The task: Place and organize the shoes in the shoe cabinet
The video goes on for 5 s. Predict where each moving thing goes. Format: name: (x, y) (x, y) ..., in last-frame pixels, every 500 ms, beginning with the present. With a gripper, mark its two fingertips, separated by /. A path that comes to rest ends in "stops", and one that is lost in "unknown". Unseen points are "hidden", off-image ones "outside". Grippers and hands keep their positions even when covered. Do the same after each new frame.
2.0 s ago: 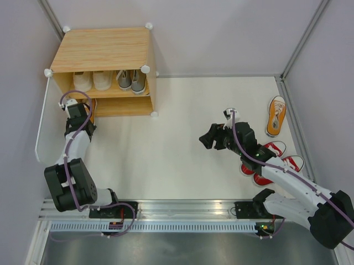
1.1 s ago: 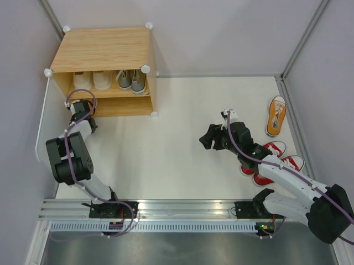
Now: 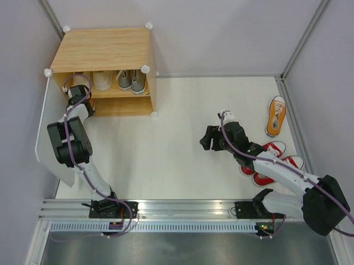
orange sneaker: (276, 116) (276, 116) (276, 116) (276, 116) (276, 116) (276, 116) (276, 116) (277, 116) (243, 123) (181, 140) (175, 142)
robot's left gripper: (86, 117)/(87, 116) (83, 117)/(87, 115) (81, 119)/(87, 116) (85, 128)/(96, 121) (92, 125)/(103, 117) (113, 117)/(126, 113) (123, 121)/(142, 124) (123, 121)/(142, 125) (122, 122)/(141, 125) (120, 122)/(139, 124) (118, 123)/(137, 125)
robot's right gripper: (201, 141)/(213, 140) (201, 141)/(213, 140) (201, 141)/(213, 140) (201, 141)/(212, 139) (202, 139)/(214, 138) (236, 128)/(251, 134) (272, 114)/(285, 124) (272, 123)/(279, 127) (240, 121)/(240, 121) (172, 145)/(173, 145) (146, 133)/(156, 134)

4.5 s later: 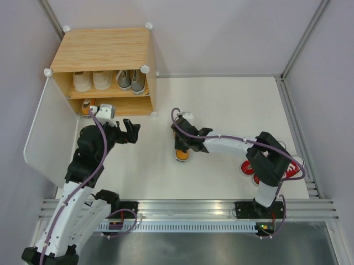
orange sneaker: (181, 140) (175, 142) (170, 144) (168, 145) (168, 145) (168, 145) (165, 144) (143, 137) (119, 132) (106, 122) (104, 112)
robot's left gripper: (120, 121)/(139, 124) (118, 123)/(137, 124) (138, 131)/(154, 136) (154, 147)/(169, 154) (159, 149)/(171, 156) (160, 150)/(172, 156) (161, 151)/(171, 155) (142, 141)/(154, 143) (112, 140)/(125, 138) (102, 130)/(113, 128) (97, 119)/(108, 118)
robot's right gripper: (177, 144)/(177, 144) (145, 132)/(155, 133) (200, 125)/(210, 128) (222, 133)/(232, 137) (220, 132)/(230, 136) (220, 132)/(229, 136) (220, 133)/(229, 136) (220, 133)/(229, 136) (216, 135)/(225, 137) stops

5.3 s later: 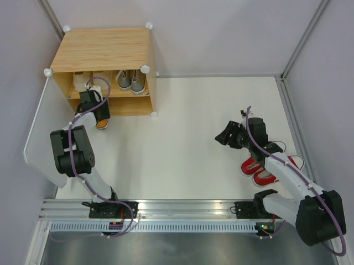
robot's left gripper: (96, 115)/(107, 114) (92, 112)/(109, 110) (90, 111)/(107, 109) (97, 113)/(114, 112) (96, 117)/(110, 116) (97, 117)/(108, 117) (100, 118)/(110, 118) (91, 115)/(107, 114) (85, 111)/(103, 108) (89, 124)/(99, 121) (97, 132)/(101, 131)

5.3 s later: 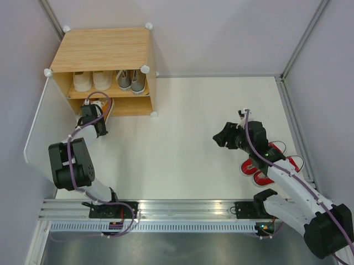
orange sneaker: (105, 111) (106, 108) (106, 104) stops
red sneaker: (263, 158) (263, 158) (263, 158) (263, 158) (263, 158) (263, 158) (263, 158) (263, 158) (262, 158) (247, 156) (205, 152)
robot's left gripper: (99, 132)/(102, 132) (100, 127)/(103, 127) (102, 120)/(105, 120) (101, 116)/(105, 115) (91, 118)/(108, 116) (90, 109)/(108, 103) (128, 124)/(146, 129) (129, 125)/(147, 132) (129, 126)/(147, 133) (128, 126)/(146, 133) (126, 125)/(145, 132)
robot's right gripper: (214, 137)/(223, 137) (213, 139)/(223, 139) (213, 139)/(222, 140) (214, 139)/(223, 140) (214, 138)/(224, 139) (228, 134)/(240, 137) (254, 138)/(268, 148) (260, 145)/(272, 154) (257, 152)/(257, 152) (245, 144)/(245, 144) (202, 138)/(202, 138)

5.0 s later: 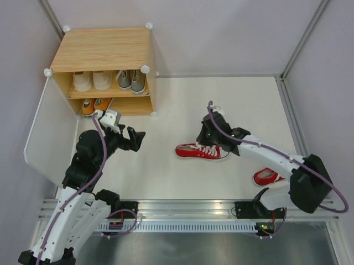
red sneaker: (202, 151) (170, 162) (170, 167) (170, 167) (170, 167) (171, 166) (174, 159) (174, 152) stops
robot's left gripper: (126, 125)/(144, 132) (127, 126)/(145, 133) (145, 134)/(159, 143) (162, 155)/(173, 166) (162, 160)/(173, 173) (163, 164)/(171, 173) (166, 152)/(179, 160) (161, 142)/(177, 148) (164, 149)/(180, 154) (163, 156)/(180, 161) (165, 160)/(180, 163)
robot's right gripper: (197, 139)/(197, 139) (166, 148)/(171, 148) (183, 139)/(194, 139) (211, 141)/(222, 143) (219, 139)/(232, 140) (222, 140)/(234, 141) (222, 140)/(232, 142) (221, 140)/(233, 142) (220, 142)/(232, 143) stops

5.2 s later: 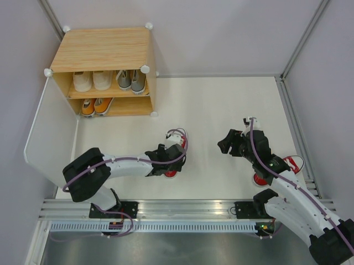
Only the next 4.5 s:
red sneaker: (175, 152) (166, 154) (141, 141) (126, 125) (123, 113) (123, 106) stops
robot's left gripper: (166, 160)/(179, 163) (157, 161)/(169, 164) (132, 143)/(145, 143) (119, 140)/(131, 139) (114, 116)/(126, 115) (116, 111)/(127, 110) (118, 107)/(129, 107) (113, 108)/(129, 107) (111, 105)/(128, 103) (116, 113)/(125, 112)

